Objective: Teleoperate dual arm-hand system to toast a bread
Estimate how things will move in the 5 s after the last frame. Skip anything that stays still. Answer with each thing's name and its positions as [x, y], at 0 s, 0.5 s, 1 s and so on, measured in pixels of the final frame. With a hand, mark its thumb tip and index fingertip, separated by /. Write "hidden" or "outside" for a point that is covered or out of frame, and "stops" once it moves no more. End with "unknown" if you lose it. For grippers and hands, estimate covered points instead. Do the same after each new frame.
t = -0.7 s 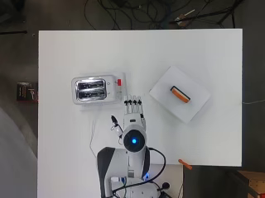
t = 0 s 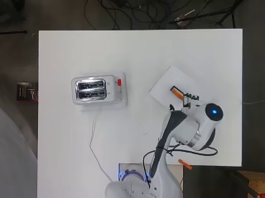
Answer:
bread slice with orange crust: [180, 95] hidden hidden [166, 86] [124, 72] [92, 75] [84, 87] [87, 82] [89, 83] [91, 86] [92, 86]
five-fingered robot hand: [171, 105]/[184, 95] [164, 94]/[175, 82] [173, 96]/[179, 86] [170, 93]/[173, 87] [131, 78]/[133, 72] [99, 80]/[100, 72] [91, 90]/[91, 82] [94, 85]/[94, 77] [100, 79]/[107, 62] [107, 78]/[118, 57] [113, 80]/[124, 63]

